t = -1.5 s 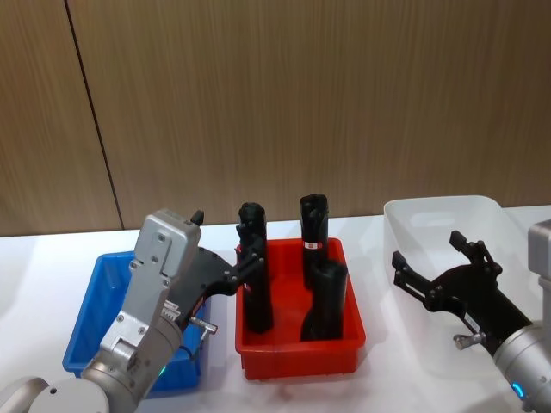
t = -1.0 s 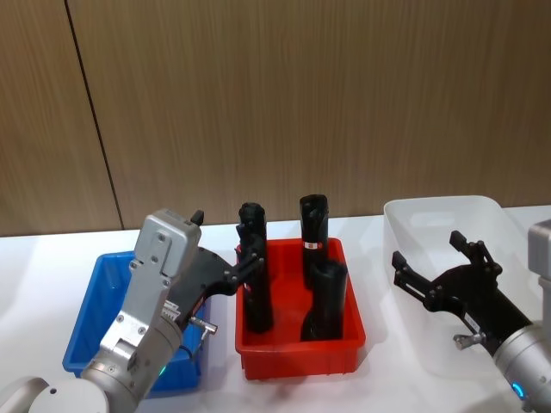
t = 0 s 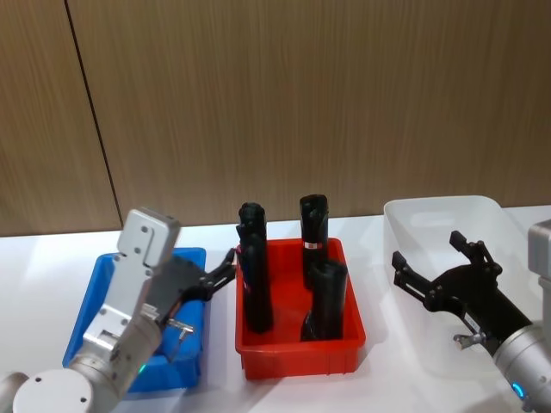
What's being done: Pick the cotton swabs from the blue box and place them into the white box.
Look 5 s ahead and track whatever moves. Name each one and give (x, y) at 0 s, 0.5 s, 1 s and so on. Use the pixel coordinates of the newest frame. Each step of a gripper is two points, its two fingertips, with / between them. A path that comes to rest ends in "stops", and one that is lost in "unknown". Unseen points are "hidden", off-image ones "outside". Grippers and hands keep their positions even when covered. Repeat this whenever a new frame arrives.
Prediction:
cotton swab jar with blue lid: hidden hidden (145, 325) (145, 325) (145, 325) (145, 325) (146, 324) (147, 311) (159, 292) (179, 275) (209, 277)
robot's left gripper: (172, 236)/(226, 257) (128, 266)/(182, 279) (108, 291)/(161, 299) (107, 304)/(159, 309) (114, 311)/(164, 315) (121, 313)/(169, 318) (130, 313)/(164, 317) (130, 302)/(162, 306) (139, 273)/(171, 281) (164, 255)/(195, 269) (199, 253)/(226, 272)

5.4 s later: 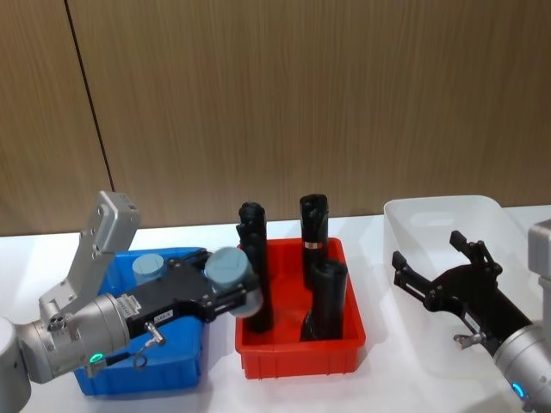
cotton swab jar with blue lid: (235, 281) (247, 287) (258, 293) stops
robot's left gripper: (229, 258)/(253, 282) (253, 263)/(272, 291) stops
robot's right gripper: (396, 254)/(451, 234) (396, 254)/(451, 234) (394, 255)/(449, 235) (377, 267)/(428, 241) (351, 289)/(394, 254) (319, 318)/(351, 273) (295, 335)/(322, 286) (289, 320)/(317, 274) (277, 325)/(304, 278) (260, 328)/(287, 279) (244, 328)/(271, 279)

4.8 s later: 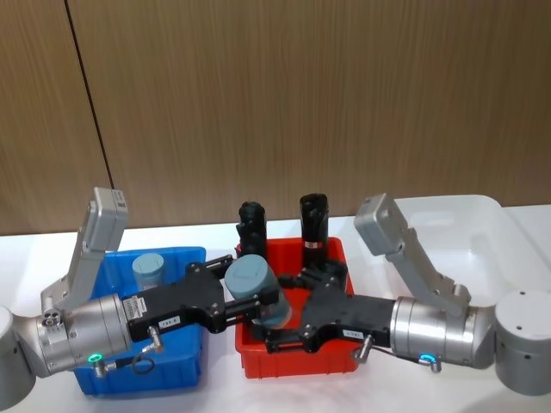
cotton swab jar with blue lid: (258, 293) (256, 294) (262, 293) (272, 290) (283, 286) (335, 262) (397, 232) (452, 219) (471, 280) (488, 314) (500, 328)
robot's right gripper: (250, 328)/(276, 279) (240, 324)/(263, 282) (238, 320)/(256, 288) (236, 321)/(254, 288) (259, 312)/(278, 280) (316, 284)/(336, 258) (377, 249)/(400, 229) (436, 231)/(462, 216) (455, 243)/(483, 228) (450, 250)/(490, 229) (436, 253)/(477, 232)

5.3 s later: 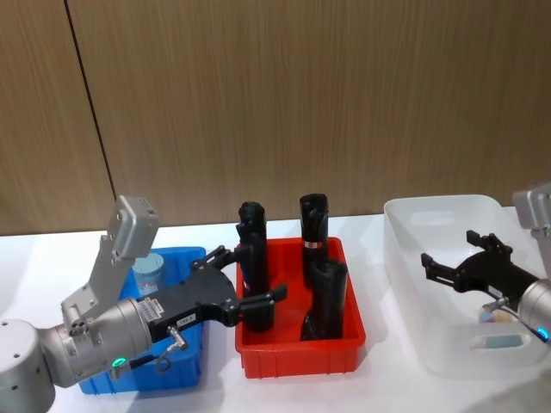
robot's left gripper: (246, 254)/(282, 291) (238, 247)/(280, 281) (228, 238)/(275, 270) (214, 229)/(266, 258) (199, 220)/(255, 246) stops
robot's right gripper: (423, 256)/(466, 233) (405, 258)/(453, 235) (396, 256)/(449, 235) (396, 254)/(451, 234) (396, 254)/(451, 234) (395, 255)/(450, 235) (378, 274)/(427, 250) (357, 287)/(400, 261) (338, 293)/(377, 266) (326, 294)/(364, 268) (319, 290)/(356, 264)

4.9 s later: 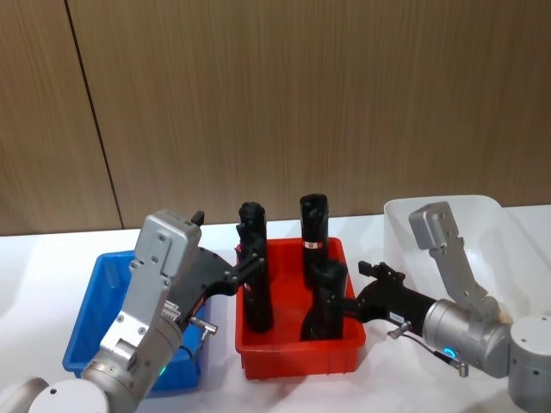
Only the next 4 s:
black garbage bag roll: (325, 305) (325, 305) (325, 303) (322, 290) (344, 245) (393, 206) (432, 196) (446, 222) (460, 249)
robot's right gripper: (321, 291)/(359, 265) (311, 287)/(345, 263) (311, 280)/(329, 266) (310, 263)/(325, 252) (333, 211)/(348, 202) (392, 163)/(409, 155) (440, 154)/(457, 148) (457, 177)/(474, 172) (461, 197)/(482, 192)

